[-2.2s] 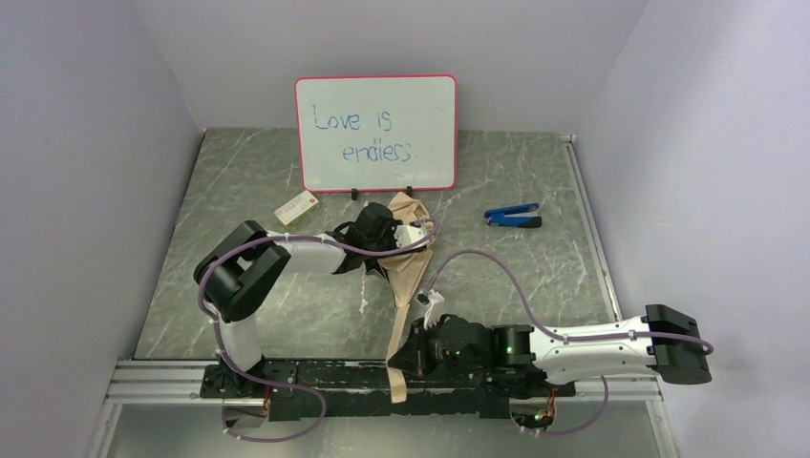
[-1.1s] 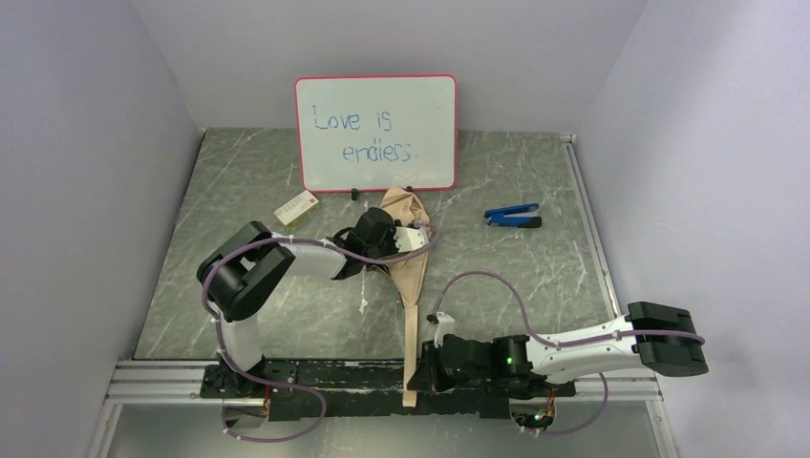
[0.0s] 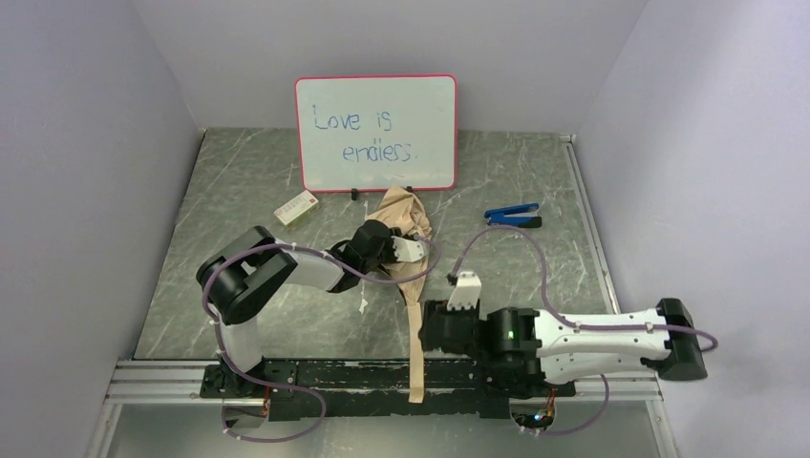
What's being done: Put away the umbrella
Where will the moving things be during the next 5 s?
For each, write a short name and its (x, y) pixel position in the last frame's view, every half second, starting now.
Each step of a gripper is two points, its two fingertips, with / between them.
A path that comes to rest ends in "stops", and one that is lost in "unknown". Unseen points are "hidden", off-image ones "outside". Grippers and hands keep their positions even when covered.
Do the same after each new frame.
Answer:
beige folding umbrella: (404, 245) (404, 246) (404, 249) (404, 252) (404, 255) (404, 258) (404, 261) (404, 261) (404, 262) (402, 266) (402, 271)
robot's left gripper: (385, 231)/(387, 240) (386, 234)/(388, 243) (392, 244)/(392, 252) (393, 247)/(393, 254) (394, 248)/(393, 255) (394, 248)/(393, 255) (394, 250)/(393, 257) (393, 251)/(392, 258) (395, 237)/(402, 267) (355, 222)/(381, 251) (360, 195)/(385, 224)
robot's right gripper: (421, 331)/(449, 329) (460, 237)/(484, 246) (430, 187)/(450, 176) (419, 214)/(426, 194) (412, 239)/(414, 218) (410, 260)/(410, 238) (412, 265)/(413, 248) stops

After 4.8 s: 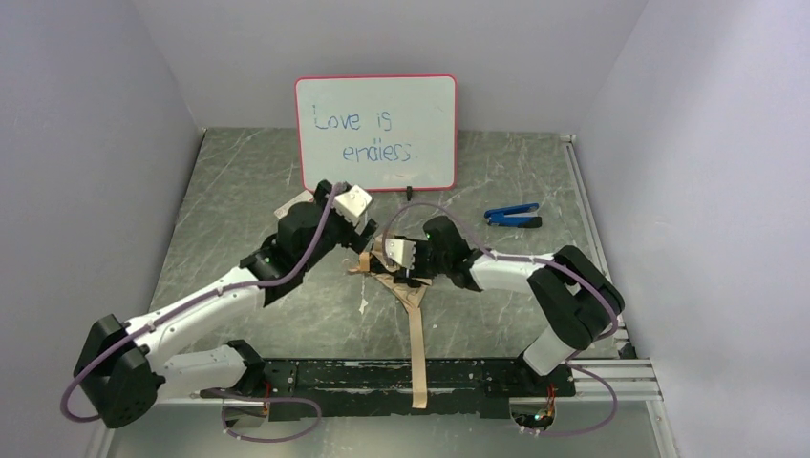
robot's left gripper: (345, 196)/(375, 221) (371, 207)/(388, 238) (393, 223)/(402, 253) (396, 235)/(402, 262) (397, 260)/(398, 281) (399, 271)/(399, 278) (399, 269)/(399, 279) (398, 264)/(399, 275) (398, 255)/(398, 267) (401, 249)/(402, 261) (403, 250)/(404, 262)
robot's right gripper: (412, 267)/(413, 253) (414, 270)/(415, 258) (414, 272)/(415, 261) (414, 273)/(415, 262) (414, 273)/(414, 263) (417, 274)/(417, 264) (415, 290)/(417, 268) (420, 284)/(434, 259) (439, 259)/(461, 245) (462, 209)/(487, 206) (428, 219)/(443, 201)

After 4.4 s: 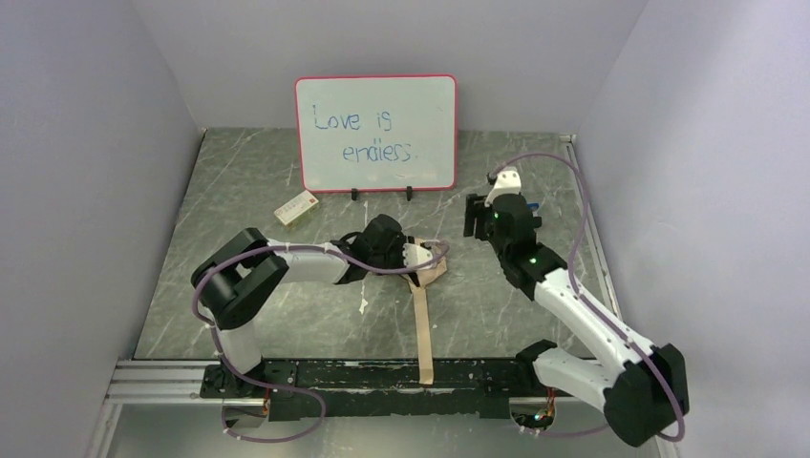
robot's left gripper: (400, 249)/(401, 262) (403, 249)/(403, 261) (404, 252)/(404, 262) (404, 253)/(404, 262) (404, 253)/(404, 263) (403, 254)/(403, 263) (397, 246)/(401, 271) (365, 254)/(386, 286) (334, 216)/(361, 242) (379, 214)/(392, 248) (399, 244)/(399, 273)
robot's right gripper: (466, 213)/(491, 210) (428, 216)/(446, 200) (432, 231)/(435, 208) (426, 257)/(424, 234) (421, 272)/(418, 250) (420, 270)/(420, 260) (420, 270)/(421, 260) (420, 270)/(422, 258) (419, 271)/(420, 259) (420, 274)/(422, 262) (420, 279)/(421, 268)

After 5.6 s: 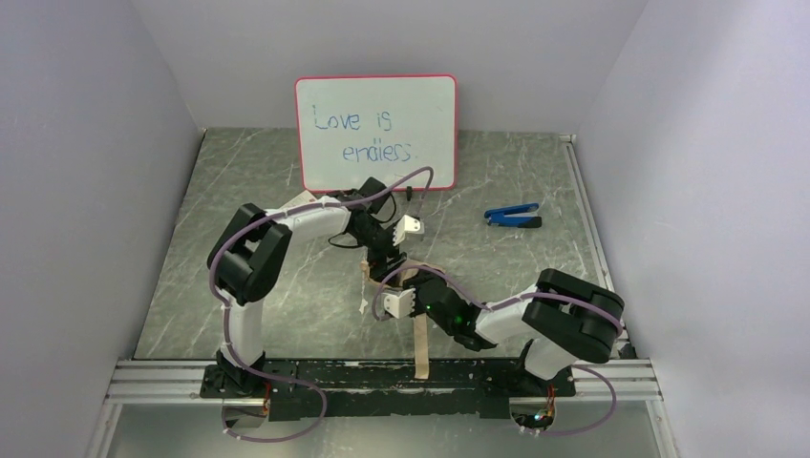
beige folding umbrella: (406, 278) (406, 278) (406, 278) (407, 277) (407, 275) (408, 273) (410, 271) stops
robot's left gripper: (399, 262)/(398, 286) (400, 267)/(399, 287) (402, 277)/(402, 286) (401, 273)/(401, 284) (397, 260)/(397, 273) (397, 259)/(397, 273) (399, 256)/(399, 270) (403, 249)/(403, 262) (405, 253)/(404, 266) stops
robot's right gripper: (420, 280)/(421, 269) (420, 279)/(420, 268) (420, 279)/(421, 268) (417, 290)/(419, 268) (418, 295)/(427, 270) (449, 249)/(475, 237) (485, 221)/(512, 220) (467, 205)/(492, 202) (437, 214)/(454, 199) (427, 246)/(432, 227) (426, 262)/(428, 242)

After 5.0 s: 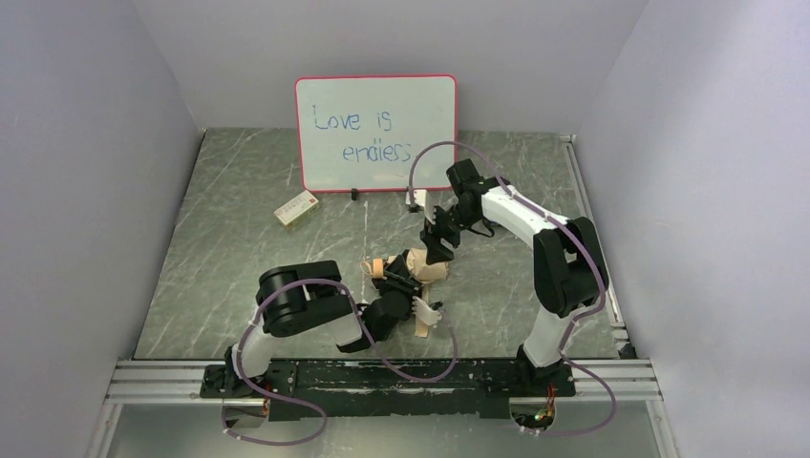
beige folding umbrella: (415, 268) (413, 270) (412, 271) (409, 274) (405, 277) (405, 281) (405, 283) (407, 284) stops
robot's left gripper: (404, 260)/(403, 270) (405, 260)/(404, 270) (405, 260)/(403, 270) (401, 255)/(399, 278) (378, 258)/(394, 288) (345, 227)/(368, 252) (375, 219)/(391, 250) (399, 230)/(404, 261) (405, 258)/(403, 284) (408, 265)/(406, 289) (412, 277)/(410, 296)
robot's right gripper: (426, 263)/(428, 243) (424, 274)/(425, 255) (424, 272)/(425, 263) (421, 276)/(423, 265) (421, 275)/(424, 263) (422, 278)/(424, 264) (422, 283)/(424, 269) (427, 284)/(428, 271) stops

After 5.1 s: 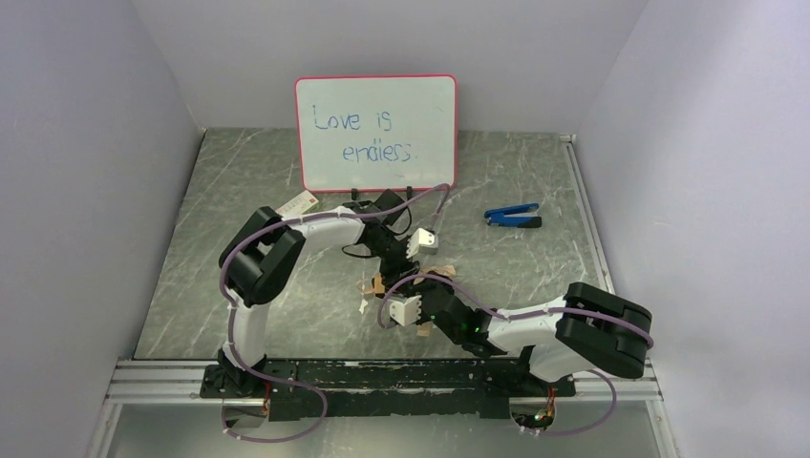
robot's left gripper: (412, 279)/(410, 295) (410, 283)/(410, 288) (409, 280)/(409, 287) (408, 279)/(408, 287) (402, 267)/(402, 276) stops
robot's right gripper: (428, 286)/(428, 274) (428, 290)/(429, 274) (430, 295)/(434, 273) (434, 290)/(443, 266) (458, 246)/(478, 236) (492, 208)/(515, 210) (453, 208)/(471, 207) (409, 243)/(420, 225) (419, 267)/(422, 242) (420, 283)/(421, 260) (420, 278)/(421, 270)

